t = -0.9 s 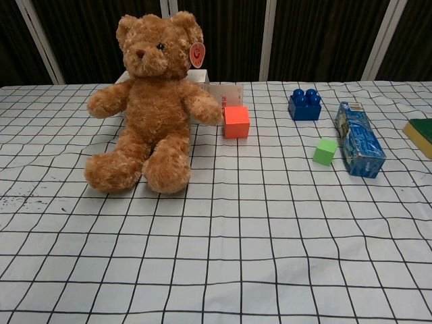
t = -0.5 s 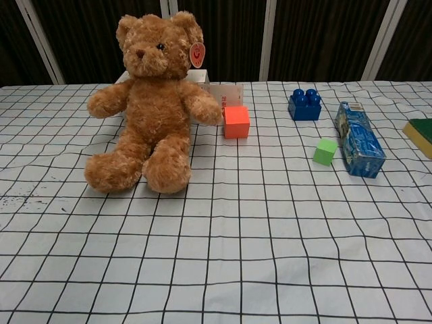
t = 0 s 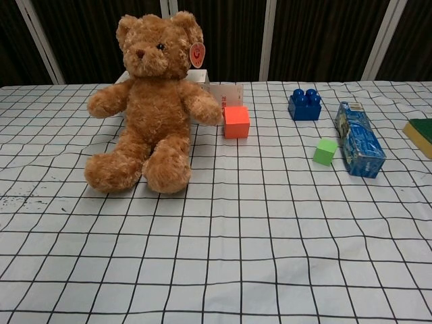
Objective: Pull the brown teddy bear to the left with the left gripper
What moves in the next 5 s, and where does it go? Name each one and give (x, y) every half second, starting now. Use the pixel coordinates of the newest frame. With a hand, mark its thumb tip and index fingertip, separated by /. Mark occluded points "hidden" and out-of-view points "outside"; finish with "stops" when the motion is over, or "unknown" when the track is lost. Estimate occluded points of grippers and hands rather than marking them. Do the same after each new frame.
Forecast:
black robot hand with orange thumb: outside outside (6, 117)/(18, 85) (38, 104)/(43, 86) (69, 107)/(74, 95) (95, 107)/(96, 94) (104, 101)/(105, 90) (105, 101)/(106, 91) (106, 104)/(106, 94) (106, 105)/(105, 95) (103, 99)/(101, 89)

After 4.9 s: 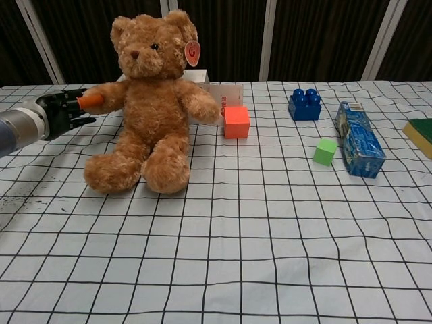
brown teddy bear: (150, 105) (153, 105) (141, 103) (130, 103) (128, 104) (129, 105) (126, 106) (121, 105) (126, 105) stops
black robot hand with orange thumb: (103, 100)/(101, 90) (106, 93)/(102, 84) (104, 67)/(97, 59) (94, 95)/(92, 85) (95, 103)/(93, 93) (95, 102)/(93, 92) (93, 112)/(92, 103) (87, 114)/(86, 105) (87, 107)/(85, 98) (89, 105)/(87, 94) (67, 96)/(59, 74)

